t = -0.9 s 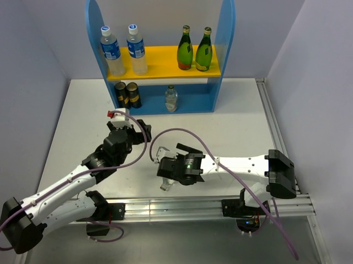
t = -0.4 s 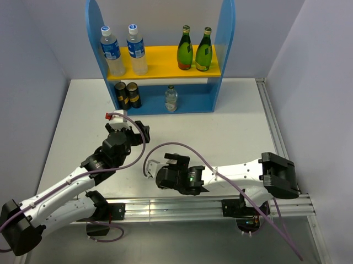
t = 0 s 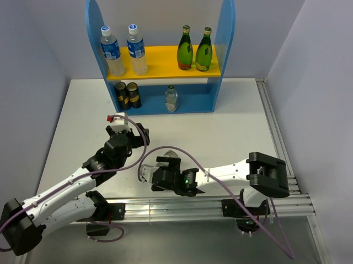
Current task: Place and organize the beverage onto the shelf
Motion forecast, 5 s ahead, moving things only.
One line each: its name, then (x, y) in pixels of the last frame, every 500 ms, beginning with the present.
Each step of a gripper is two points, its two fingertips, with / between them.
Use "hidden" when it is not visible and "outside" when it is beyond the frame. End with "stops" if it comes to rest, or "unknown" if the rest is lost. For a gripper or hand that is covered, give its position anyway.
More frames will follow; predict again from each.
small clear glass bottle: (166, 165) (159, 161) (153, 157) (149, 155) hidden (149, 160) (150, 161) (151, 162) (155, 163) (161, 166) (170, 164)
robot's left gripper: (128, 131)/(147, 129) (128, 132)/(147, 130) (123, 132)/(143, 130) (116, 131)/(135, 126) (104, 131)/(123, 123) (96, 133)/(115, 123) (94, 135)/(113, 125) (88, 138)/(108, 128) (88, 138)/(107, 128) (105, 134)/(125, 127) (109, 123)/(129, 117)
robot's right gripper: (166, 177)/(169, 159) (156, 173)/(159, 154) (143, 166)/(145, 148) (142, 167)/(143, 150) (137, 168)/(137, 153) (137, 169)/(137, 156) (136, 170)/(137, 159) (135, 171)/(137, 159) (136, 168)/(137, 163) (142, 162)/(143, 157) (147, 155)/(149, 150)

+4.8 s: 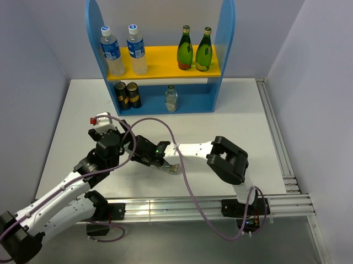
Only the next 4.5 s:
small clear glass bottle: (166, 166) (177, 161) hidden hidden hidden hidden (186, 101) (185, 99) stops
robot's left gripper: (109, 131)/(129, 125) (106, 102)/(127, 96) (110, 112)/(131, 106) (119, 121)/(139, 116) (122, 123)/(142, 118) (123, 124)/(143, 119) (125, 125)/(144, 121) (125, 125)/(144, 121) (123, 124)/(141, 120) (116, 117)/(136, 112)
robot's right gripper: (145, 158)/(147, 153) (160, 148)/(164, 144) (169, 129)/(174, 125) (191, 109)/(196, 107) (193, 92)/(198, 91) (196, 89)/(202, 90) (191, 87)/(197, 89) (178, 88)/(195, 91) (183, 100)/(201, 102) (180, 109)/(203, 109)

